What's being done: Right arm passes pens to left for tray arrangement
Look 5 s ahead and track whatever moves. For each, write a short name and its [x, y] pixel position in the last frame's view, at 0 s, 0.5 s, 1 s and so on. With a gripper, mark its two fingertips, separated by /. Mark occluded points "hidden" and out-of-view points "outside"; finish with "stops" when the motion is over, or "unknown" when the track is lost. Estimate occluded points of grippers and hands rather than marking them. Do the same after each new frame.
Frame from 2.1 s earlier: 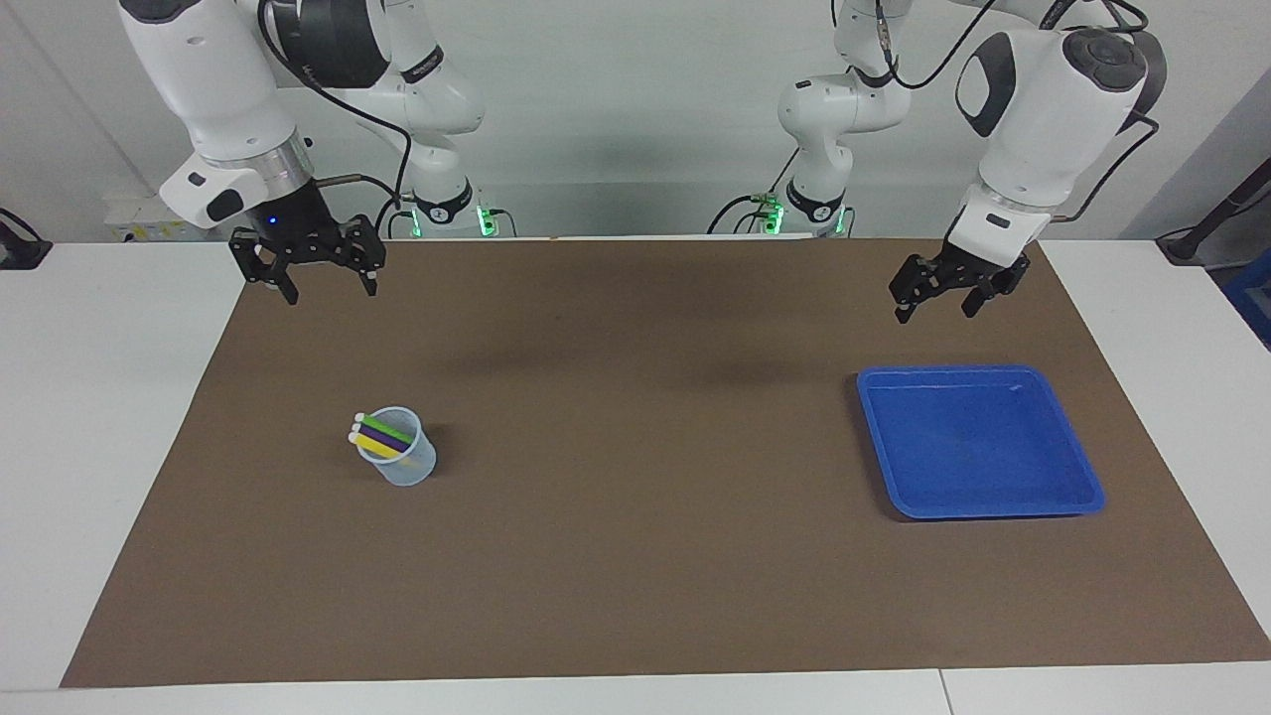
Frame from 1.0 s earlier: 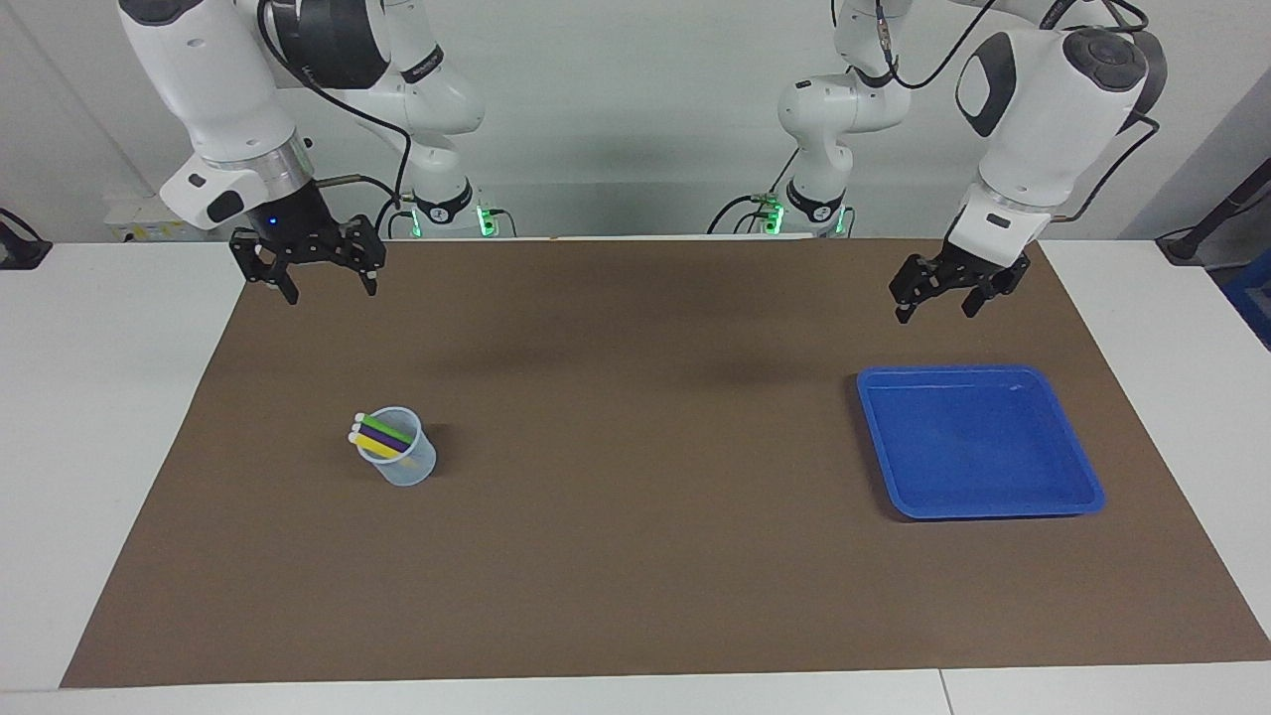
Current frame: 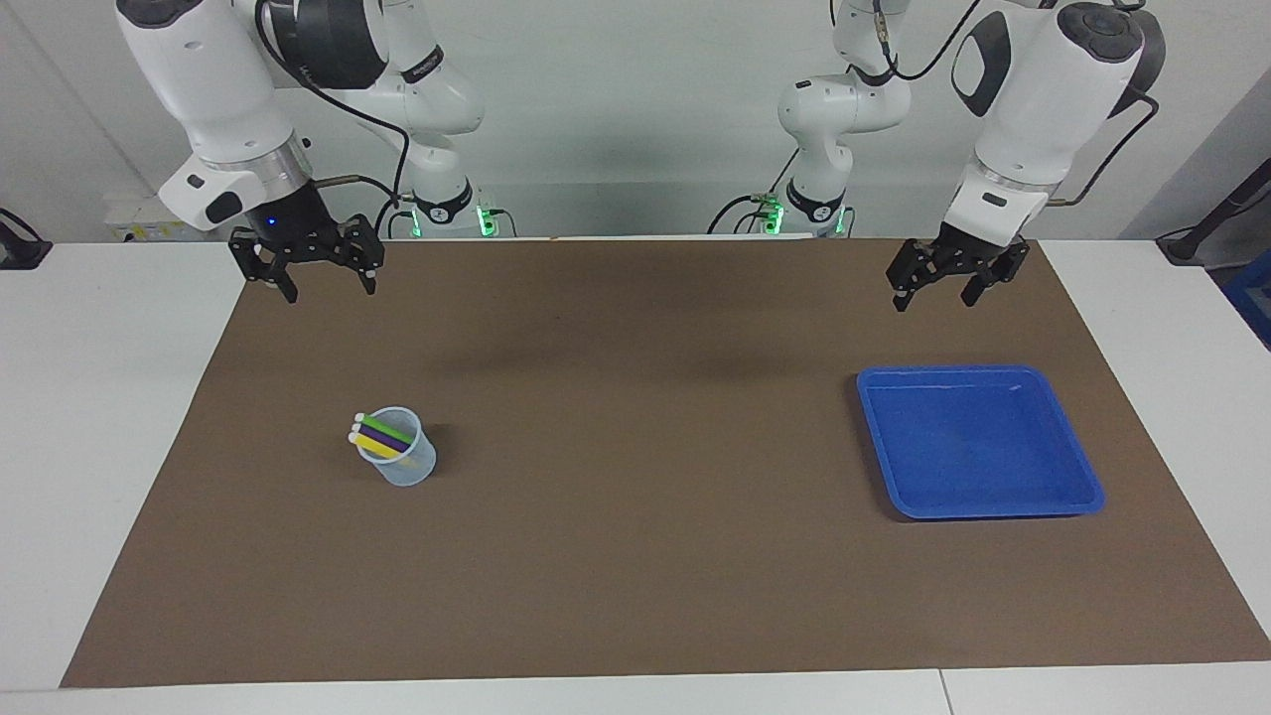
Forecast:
robot's left gripper: [904, 304]/[967, 299] [903, 295]/[961, 284] [906, 295]/[961, 281] [929, 297]/[982, 280] [942, 298]/[993, 280] [931, 301]/[978, 279] [888, 308]/[918, 278] [858, 308]/[876, 273] [862, 309]/[877, 273] [858, 310]/[871, 273] [842, 308]/[854, 271]
robot's right gripper: [297, 296]/[369, 288] [297, 292]/[370, 285] [297, 288]/[369, 280] [298, 288]/[370, 280] [299, 281]/[370, 274] [274, 245]/[347, 237] [265, 322]/[336, 308] [308, 416]/[369, 400] [314, 438]/[368, 422] [340, 453]/[372, 444] [351, 453]/[372, 446]

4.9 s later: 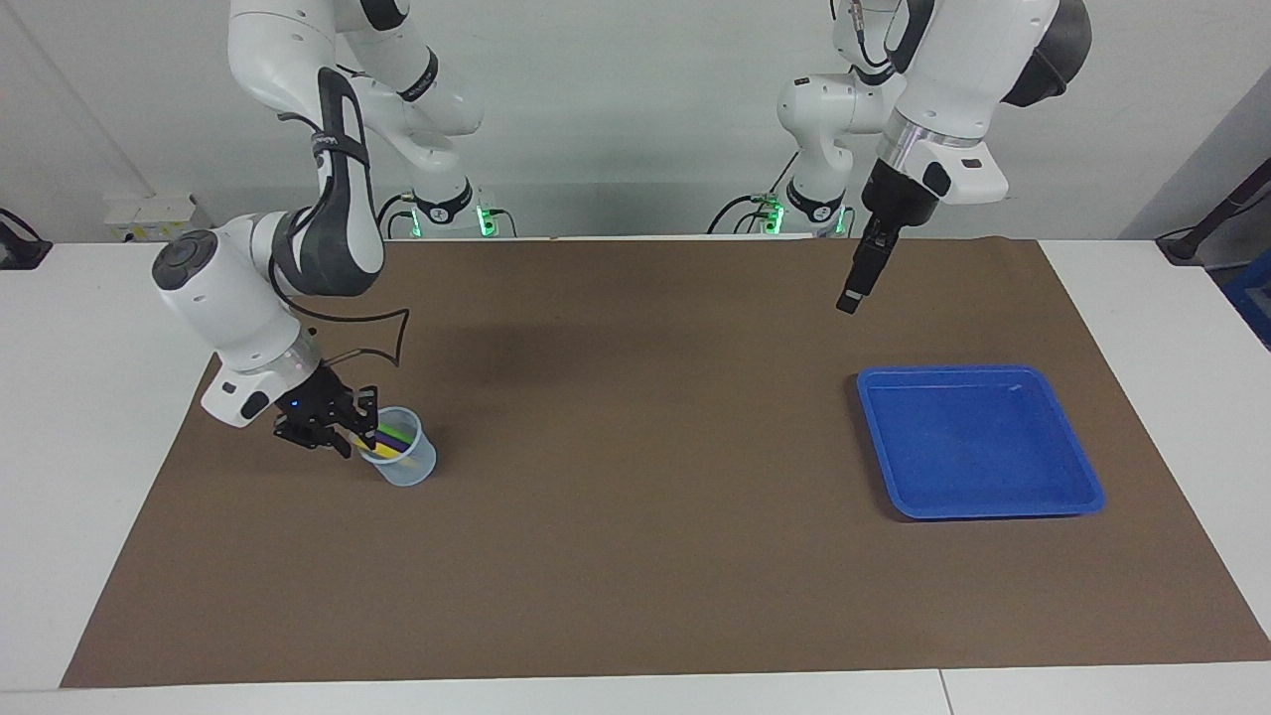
yellow pen: [385, 453] [387, 451] [387, 451] [387, 451] [387, 451] [387, 451] [387, 453] [385, 453] [387, 424] [435, 377] [515, 366]
robot's left gripper: [849, 309]/[862, 272] [834, 307]/[844, 269] [835, 307]/[840, 268] [811, 302]/[815, 263] [810, 303]/[814, 263] [810, 303]/[814, 263] [820, 306]/[822, 265] [820, 306]/[822, 265] [807, 303]/[813, 262] [789, 291]/[797, 250] [761, 298]/[752, 254]
robot's right gripper: [349, 453]/[373, 445] [355, 452]/[368, 448] [354, 452]/[368, 447] [347, 453]/[375, 444] [350, 452]/[375, 443] [351, 448]/[373, 440] [354, 445]/[368, 441] [356, 442]/[369, 438] [349, 403]/[362, 398] [383, 343]/[395, 339] [502, 344]/[513, 341]

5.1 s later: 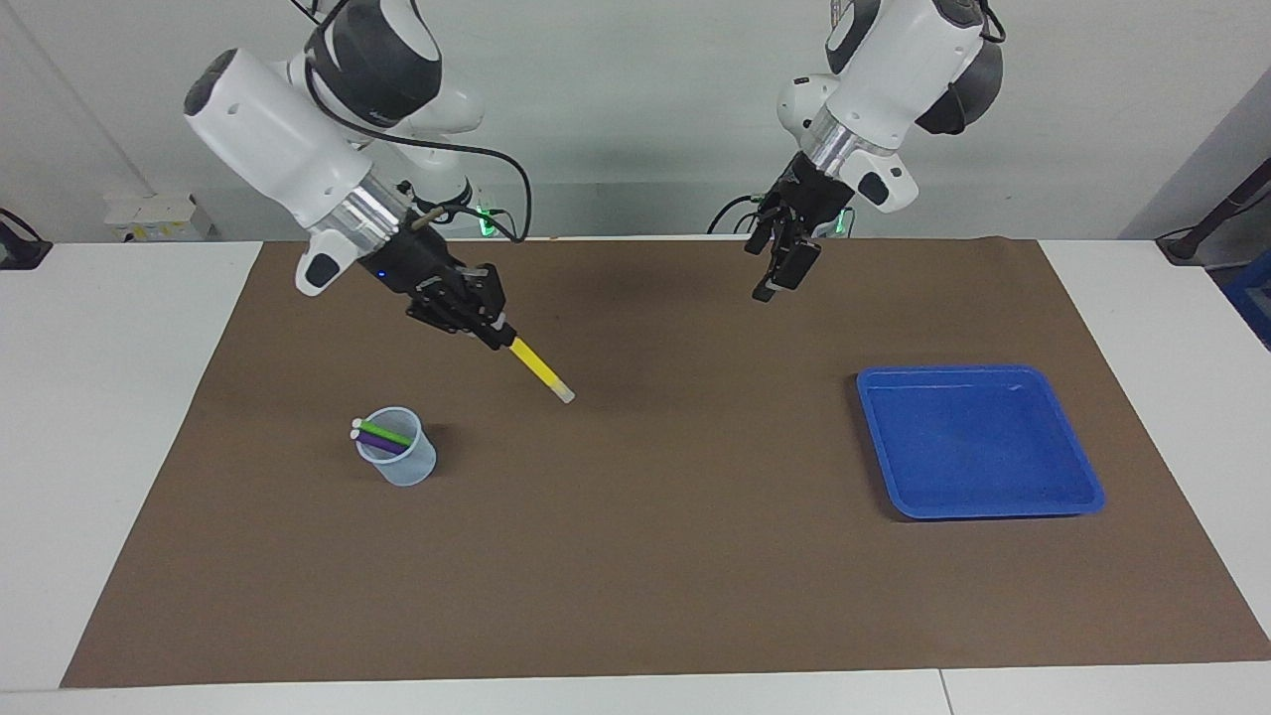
yellow pen: [540, 367] [630, 377] [657, 387] [661, 389] [661, 389] [659, 387] [657, 385] [657, 385] [708, 380] [754, 354] [862, 361]
robot's left gripper: [756, 303]/[741, 260] [707, 318]/[681, 282] [676, 358]/[648, 324] [681, 397]/[647, 360] [676, 403]/[645, 372] [661, 400]/[647, 384] [654, 396]/[647, 388] [651, 396]/[648, 388] [701, 393]/[704, 385] [746, 362]/[753, 357] [857, 368]/[866, 364]
robot's right gripper: [536, 343]/[546, 340] [591, 347]/[600, 346] [623, 362]/[632, 361] [624, 361]/[634, 360] [625, 361]/[634, 360] [625, 361]/[634, 360] [622, 363]/[632, 362] [593, 366]/[629, 363] [467, 376]/[521, 369] [385, 365]/[446, 355] [315, 368]/[378, 355]

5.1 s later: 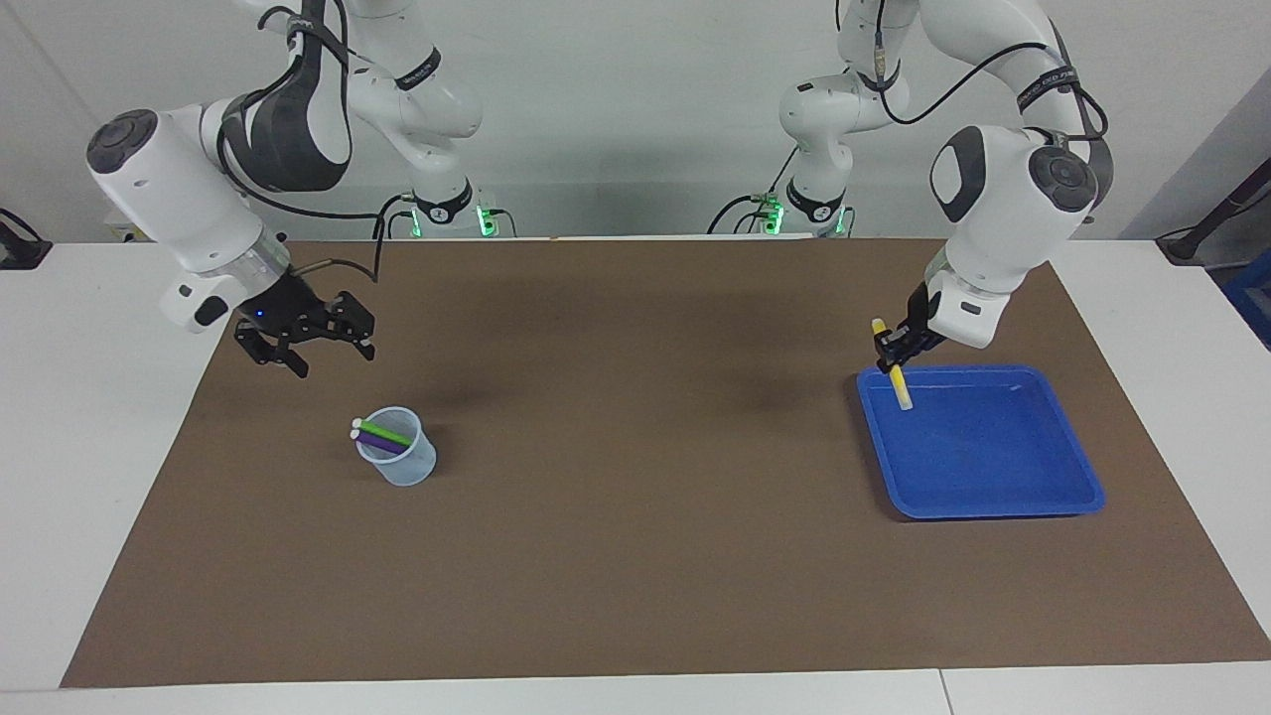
yellow pen: [892, 363] [973, 375] [1016, 402] [1036, 436] [1030, 446] [1024, 450] stops
robot's left gripper: [882, 370]/[891, 367] [978, 375]/[989, 374] [1007, 419]/[1018, 417] [1033, 437]/[1043, 436] [1021, 452]/[1031, 451] [1010, 452]/[1034, 450] [1011, 444]/[1046, 441] [1000, 435]/[1047, 427] [949, 413]/[991, 395] [876, 391]/[905, 360] [826, 368]/[845, 332]
robot's right gripper: [309, 371]/[371, 356] [315, 418]/[374, 394] [321, 445]/[377, 421] [355, 454]/[388, 438] [350, 451]/[382, 436] [352, 448]/[379, 435] [356, 447]/[377, 437] [359, 446]/[374, 439] [363, 444]/[376, 438] [359, 427]/[372, 421] [348, 431]/[363, 425]

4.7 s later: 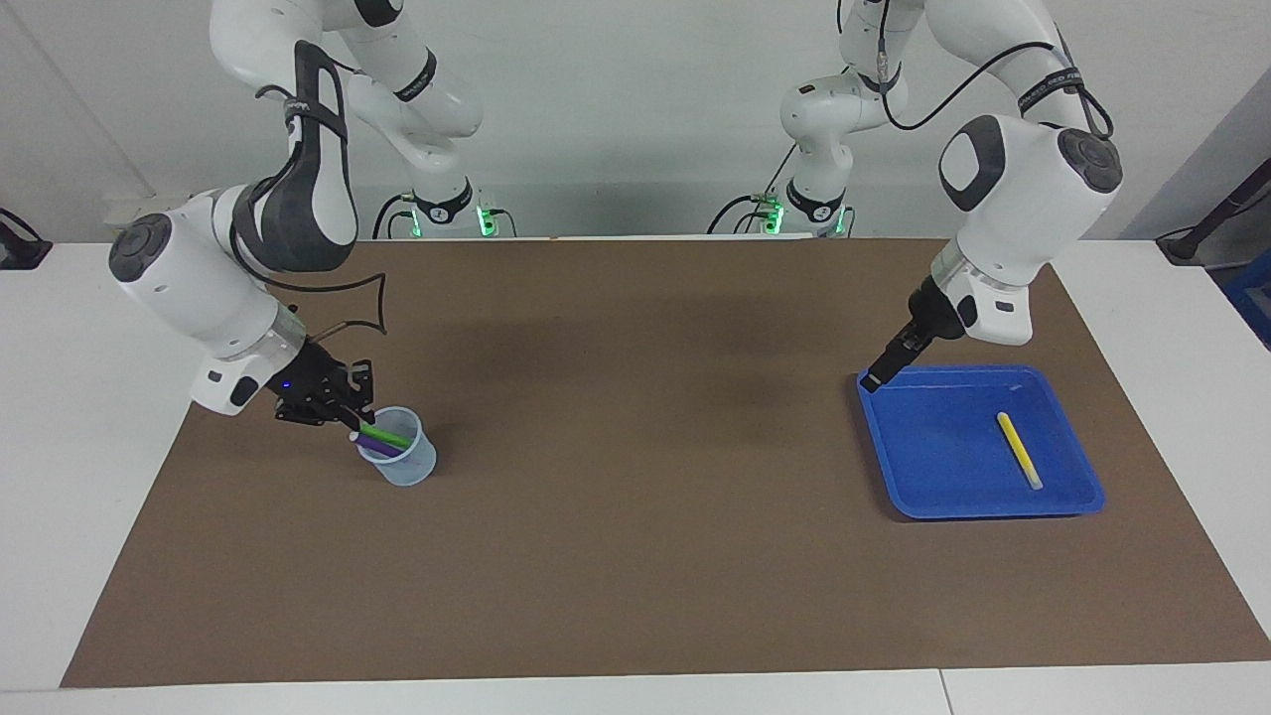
purple pen: [385, 449] [385, 449] [385, 449] [385, 449] [385, 449] [385, 449] [385, 449] [383, 449] [380, 436] [404, 396] [501, 386]
robot's left gripper: [854, 383]/[879, 350] [813, 361]/[830, 324] [778, 337]/[792, 298] [772, 330]/[785, 290] [768, 329]/[781, 289] [765, 328]/[779, 289] [765, 328]/[778, 288] [764, 328]/[778, 288] [763, 328]/[777, 288] [765, 328]/[776, 287] [734, 336]/[733, 294]
robot's right gripper: [357, 423]/[371, 417] [348, 438]/[365, 432] [352, 443]/[373, 435] [353, 442]/[373, 434] [351, 441]/[372, 433] [354, 440]/[370, 434] [354, 438]/[366, 434] [354, 436]/[366, 431] [347, 417]/[359, 412] [366, 373]/[378, 369] [470, 360]/[480, 357]

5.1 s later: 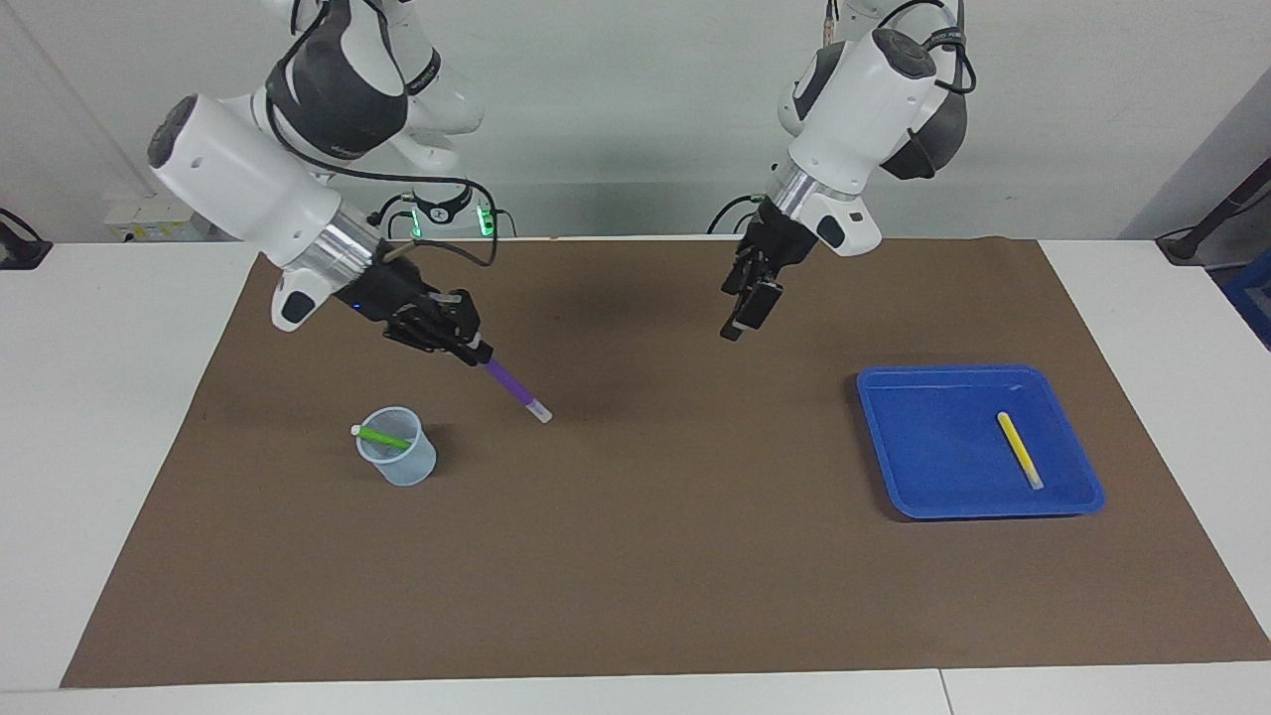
purple pen: [512, 385] [611, 385] [637, 387] [641, 385] [641, 385] [638, 385] [636, 384] [640, 385] [677, 393] [694, 392] [790, 395]
robot's left gripper: [726, 337]/[724, 295] [687, 342]/[665, 302] [667, 369]/[636, 331] [657, 394]/[629, 362] [652, 399]/[628, 371] [638, 400]/[626, 386] [631, 396]/[625, 388] [636, 399]/[631, 391] [682, 411]/[682, 403] [711, 405]/[713, 398] [809, 403]/[815, 397]
robot's right gripper: [490, 359]/[500, 356] [584, 356]/[593, 355] [609, 354]/[618, 353] [610, 354]/[619, 354] [610, 354]/[619, 354] [610, 354]/[619, 354] [608, 357]/[617, 357] [582, 359]/[617, 358] [454, 366]/[504, 362] [341, 399]/[394, 387] [336, 438]/[385, 426]

